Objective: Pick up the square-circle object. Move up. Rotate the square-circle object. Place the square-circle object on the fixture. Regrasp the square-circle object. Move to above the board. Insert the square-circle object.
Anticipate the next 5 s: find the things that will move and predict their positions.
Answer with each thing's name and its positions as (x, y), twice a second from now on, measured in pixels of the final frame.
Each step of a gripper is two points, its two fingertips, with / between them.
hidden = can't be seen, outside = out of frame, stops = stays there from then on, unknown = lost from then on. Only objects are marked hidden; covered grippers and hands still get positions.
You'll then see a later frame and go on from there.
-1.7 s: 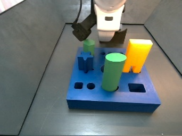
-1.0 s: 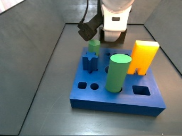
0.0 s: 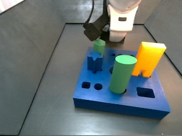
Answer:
grey-blue square-circle peg: (114, 29) (110, 22) (106, 15) (97, 8) (86, 2) (84, 2) (83, 4) (81, 4) (80, 5) stops
gripper: (112, 33)/(113, 14) (113, 29)/(114, 18) (106, 16)/(107, 8) (95, 0)/outside outside outside outside outside outside stops

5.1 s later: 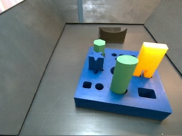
grey-blue square-circle peg: (80, 6) (79, 12) (79, 18) (80, 25) stops
gripper: outside outside (75, 8)/(84, 9) (76, 16)/(85, 16) (76, 16)/(84, 16) (71, 16)/(90, 16) (70, 3)/(90, 3) (69, 3)/(89, 1) (70, 4)/(87, 0) (73, 5)/outside (76, 5)/outside

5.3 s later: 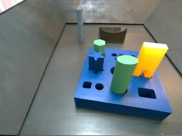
grey-blue square-circle peg: (80, 25) (80, 25) (80, 25) (80, 25) (80, 25) (80, 25) (80, 25) (80, 23) (81, 12) (83, 4) (83, 2)
gripper: (78, 5)/outside (81, 5)/outside (85, 4)/outside (87, 4)/(71, 1) (89, 3)/(70, 1) (89, 3)/(69, 3) (88, 14)/(70, 14) (84, 18)/(76, 18) (86, 5)/(78, 5) outside outside

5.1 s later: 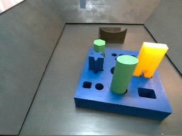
grey-blue square-circle peg: (83, 1) (85, 3) (88, 4) (90, 6) (91, 8) (91, 14) (92, 23) (93, 34) (97, 50) (97, 58) (96, 64)
gripper: outside outside outside outside outside outside (93, 13)/(86, 8) (88, 29)/(87, 22) (92, 49)/(95, 41) (91, 55)/(94, 46) (89, 62)/(92, 52)

